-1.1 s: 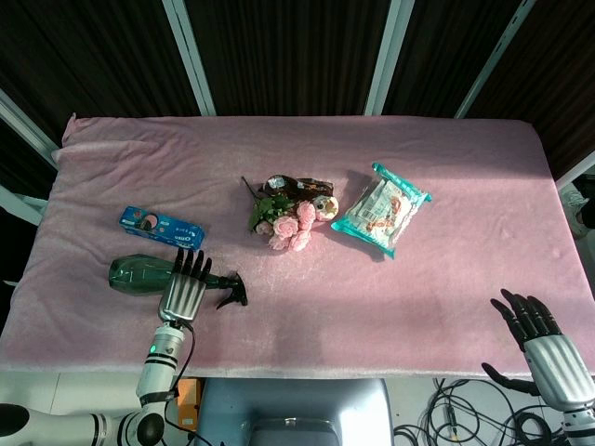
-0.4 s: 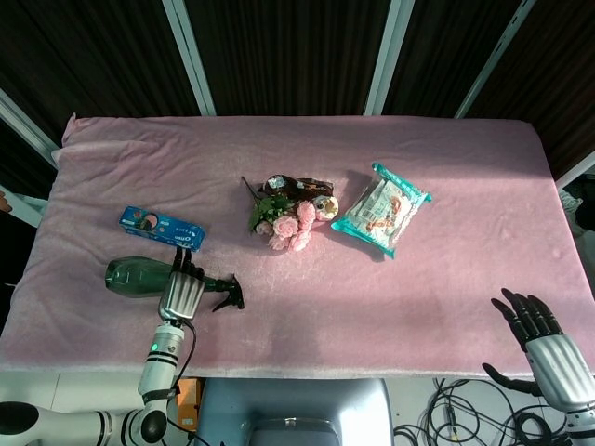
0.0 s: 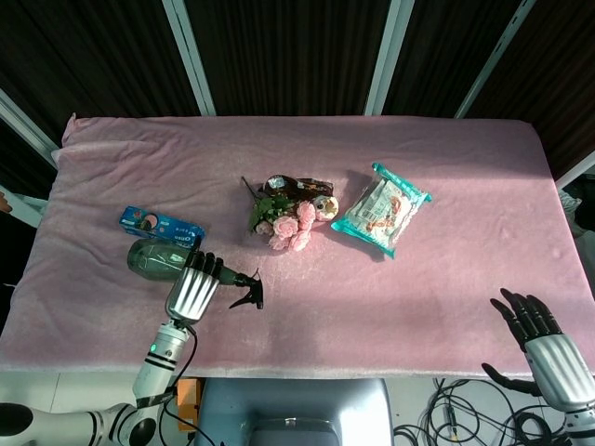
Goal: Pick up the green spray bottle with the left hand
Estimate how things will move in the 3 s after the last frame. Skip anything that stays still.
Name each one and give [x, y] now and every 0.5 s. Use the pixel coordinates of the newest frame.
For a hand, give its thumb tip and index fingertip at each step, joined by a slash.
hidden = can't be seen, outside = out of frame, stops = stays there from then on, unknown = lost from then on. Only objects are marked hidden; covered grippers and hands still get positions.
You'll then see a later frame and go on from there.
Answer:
green spray bottle: [189, 268] [195, 263] [180, 263] [177, 265] [176, 265] [173, 265] [170, 266]
left robot hand: [209, 287]/[221, 261] [201, 275]/[201, 243] [182, 273]/[170, 243] [178, 275]/[169, 243] [177, 276]/[165, 238] [177, 278]/[154, 225] [165, 289]/[148, 230]

